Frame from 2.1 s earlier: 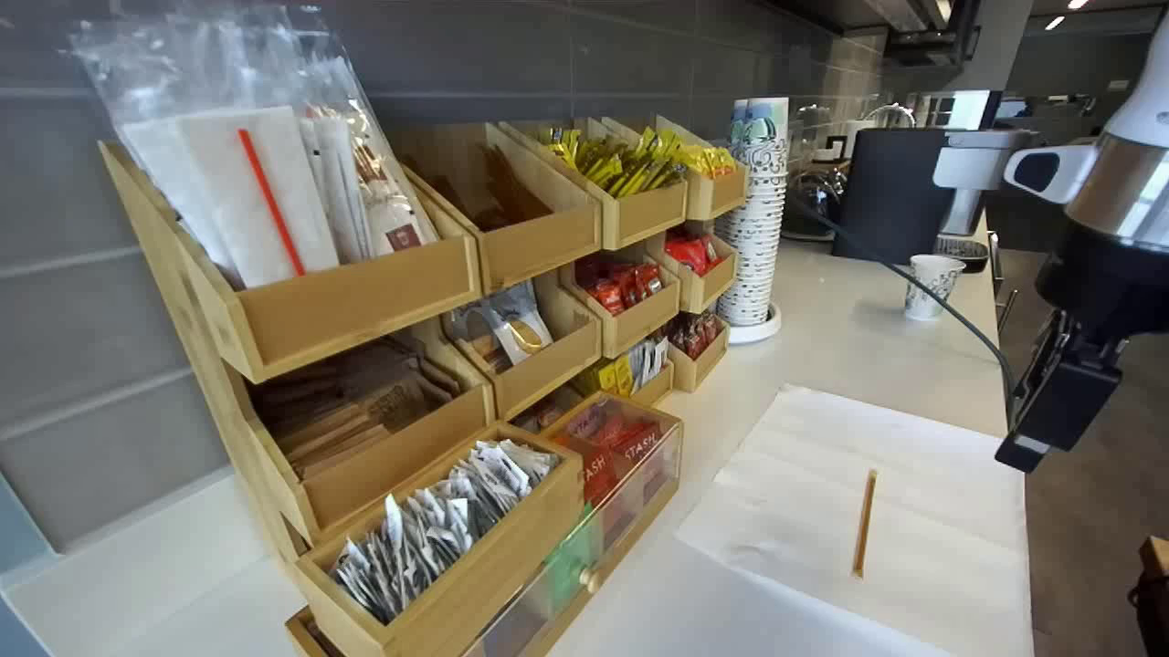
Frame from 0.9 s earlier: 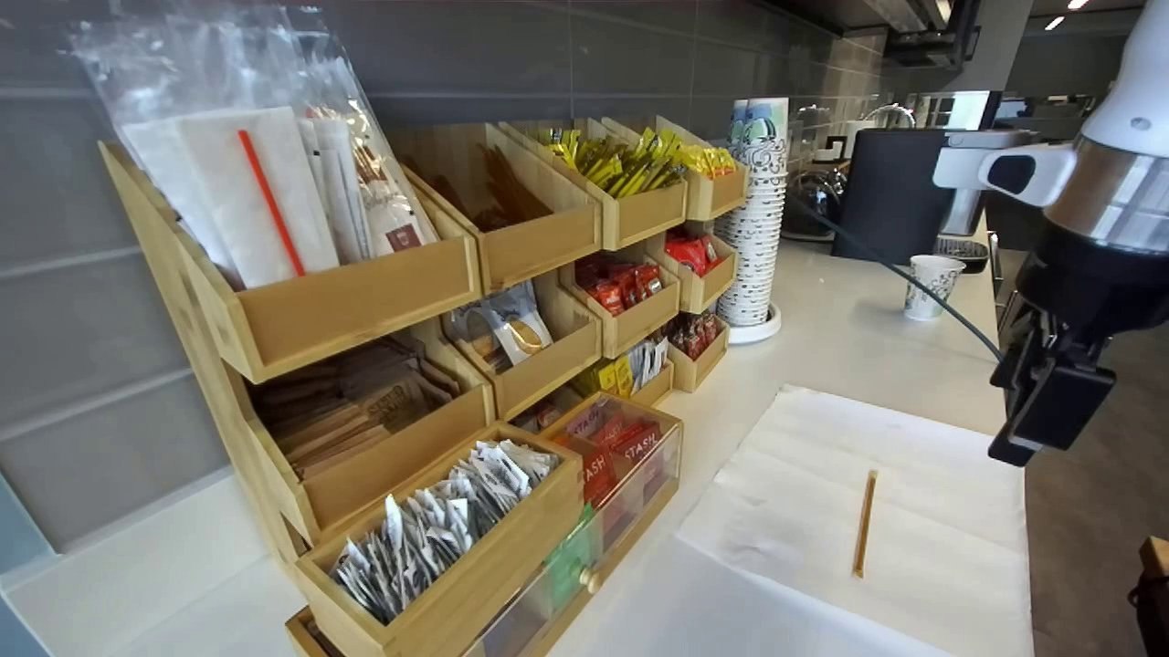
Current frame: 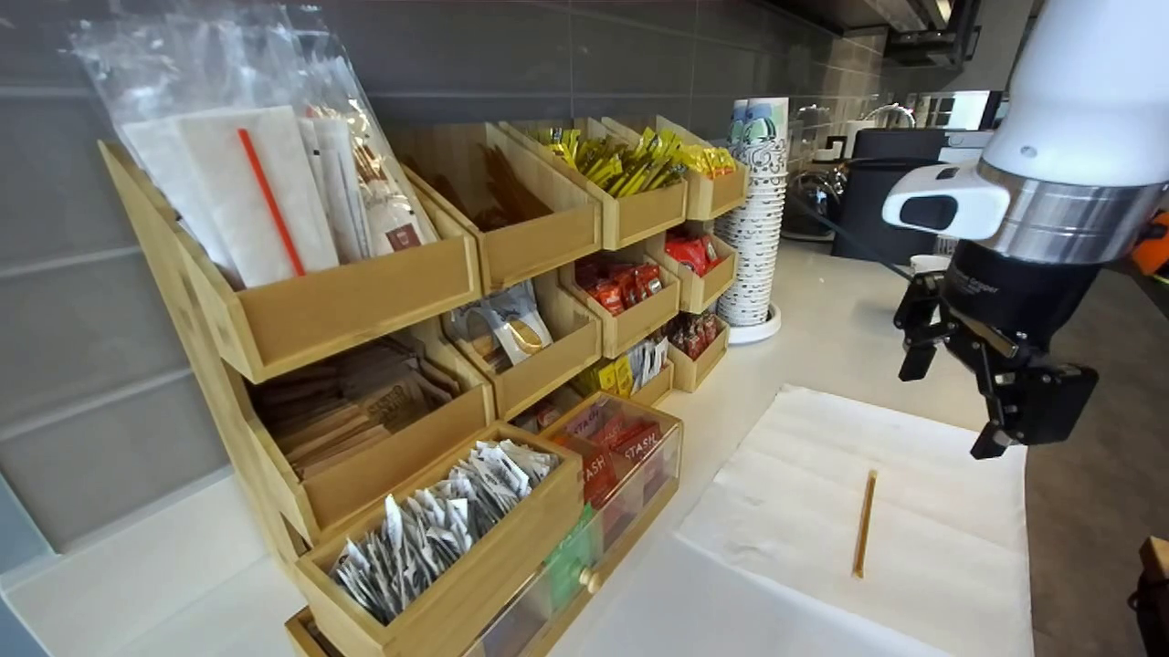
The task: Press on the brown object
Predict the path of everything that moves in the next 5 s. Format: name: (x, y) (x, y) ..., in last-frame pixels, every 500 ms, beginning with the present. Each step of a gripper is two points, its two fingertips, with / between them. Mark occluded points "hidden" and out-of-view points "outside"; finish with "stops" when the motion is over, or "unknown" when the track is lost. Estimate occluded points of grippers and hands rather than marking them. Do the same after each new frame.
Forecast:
gripper: (913, 378)/(979, 449) (886, 402)/(978, 464) (868, 413)/(964, 469) (860, 418)/(961, 459) (849, 458)/(954, 489) (848, 486)/(898, 504) (866, 496)/(867, 496) (871, 496)/(872, 496) (869, 493)/(870, 493) (862, 498)/(863, 498) (860, 496)/(860, 496)

